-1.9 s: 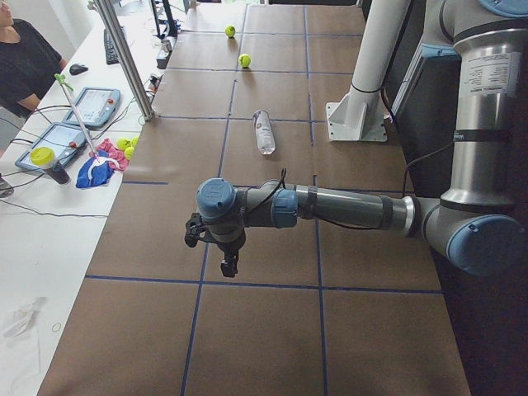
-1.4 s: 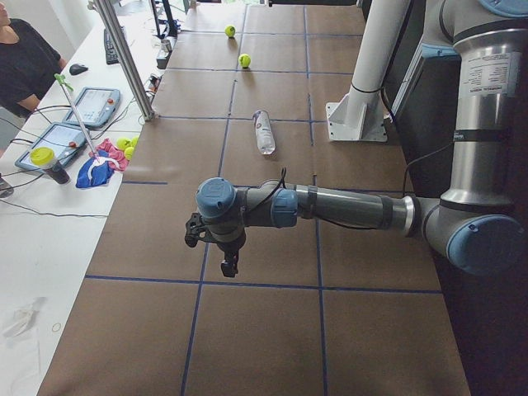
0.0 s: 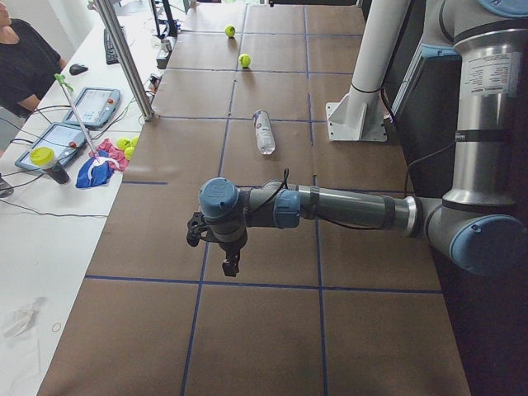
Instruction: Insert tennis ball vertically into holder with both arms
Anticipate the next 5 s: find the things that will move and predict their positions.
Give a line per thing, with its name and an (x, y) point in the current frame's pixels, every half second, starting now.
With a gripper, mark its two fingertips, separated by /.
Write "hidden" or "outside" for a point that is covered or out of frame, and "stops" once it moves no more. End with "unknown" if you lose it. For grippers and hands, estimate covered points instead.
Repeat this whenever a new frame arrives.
robot's left gripper: (236, 270)/(242, 241) (235, 267)/(241, 239) (230, 262)/(238, 234) (216, 236)/(231, 213) (210, 181)/(228, 165) (223, 134)/(242, 124) (242, 113)/(260, 108) (247, 111)/(266, 109) (254, 116)/(272, 116) (254, 117)/(272, 118) (251, 121)/(268, 123)

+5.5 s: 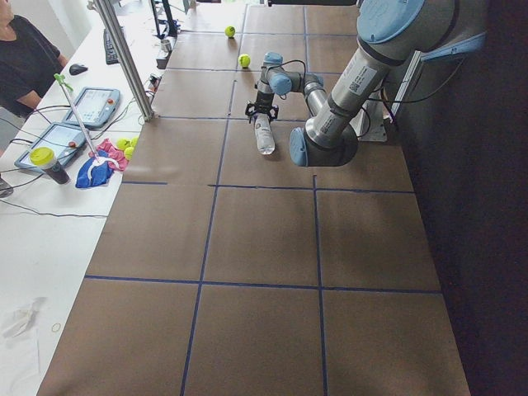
clear tennis ball can: (264, 132) (262, 132) (260, 132) (252, 105) (247, 87) (245, 83) (245, 90) (245, 97) stops
robot's left gripper: (251, 124)/(268, 126) (251, 126)/(266, 128) (250, 119)/(263, 121) (241, 90)/(254, 91) (232, 70)/(244, 67) (234, 75)/(244, 69) (235, 85)/(244, 78) stops
robot's right gripper: (271, 7)/(271, 1) (271, 7)/(271, 1) (271, 7)/(271, 1) (271, 7)/(271, 1) (270, 6)/(270, 1) (266, 6)/(265, 1) (258, 12)/(255, 7) (250, 19)/(248, 13) (246, 37)/(246, 29) (246, 51)/(246, 43) (245, 61)/(244, 52)

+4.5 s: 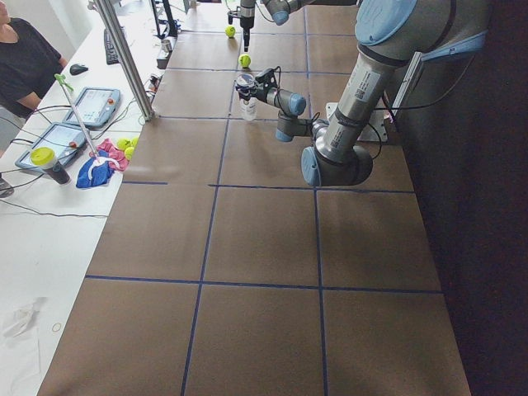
yellow tennis ball: (244, 60) (244, 60) (244, 60) (243, 59) (238, 55) (237, 54) (239, 61) (243, 69) (246, 77) (248, 88) (249, 101)
robot's right gripper: (246, 51)/(246, 43) (245, 61)/(244, 52) (245, 66)/(244, 57) (244, 66)/(243, 59) (238, 60)/(239, 56) (233, 57)/(238, 57) (238, 68)/(244, 67) (241, 72)/(246, 71) (241, 72)/(247, 71) (240, 69)/(247, 67) (231, 49)/(235, 45)

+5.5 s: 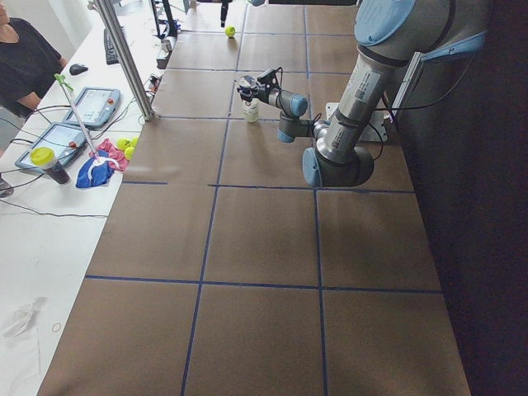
yellow tennis ball: (230, 31) (230, 31) (230, 31) (230, 31) (232, 31) (233, 30) (235, 29) (239, 44) (244, 64) (246, 76) (247, 86)
robot's right gripper: (223, 26)/(224, 18) (225, 25)/(226, 17) (229, 29)/(230, 20) (232, 34)/(232, 24) (230, 36)/(230, 28) (225, 31)/(225, 25) (232, 30)/(233, 26) (240, 48)/(244, 47) (243, 66)/(247, 65) (242, 73)/(247, 71) (243, 73)/(250, 71)

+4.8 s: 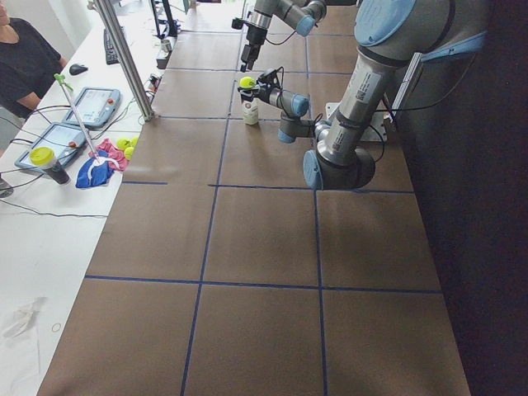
yellow tennis ball: (247, 84) (248, 92) (250, 99) (251, 105) stops
robot's left gripper: (238, 89)/(251, 80) (238, 89)/(251, 80) (239, 78)/(253, 68) (238, 68)/(253, 57) (217, 80)/(232, 69) (187, 129)/(202, 116) (170, 189)/(184, 169) (190, 241)/(198, 216) (215, 275)/(220, 247) (224, 272)/(227, 243) (241, 280)/(244, 251)
robot's right gripper: (243, 73)/(249, 71) (244, 72)/(250, 70) (231, 45)/(238, 45) (222, 20)/(229, 20) (225, 11)/(230, 8) (234, 3)/outside outside outside (256, 2)/outside (258, 3)/outside (262, 4)/outside

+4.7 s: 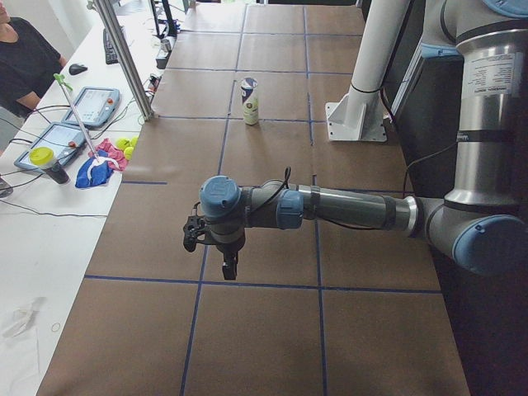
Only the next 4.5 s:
robot's left gripper: (231, 272)/(234, 243) (242, 282)/(245, 252) (242, 281)/(245, 252) (242, 278)/(246, 250) (243, 279)/(246, 250) (243, 282)/(246, 253) (241, 278)/(244, 250) (242, 281)/(245, 253) stops

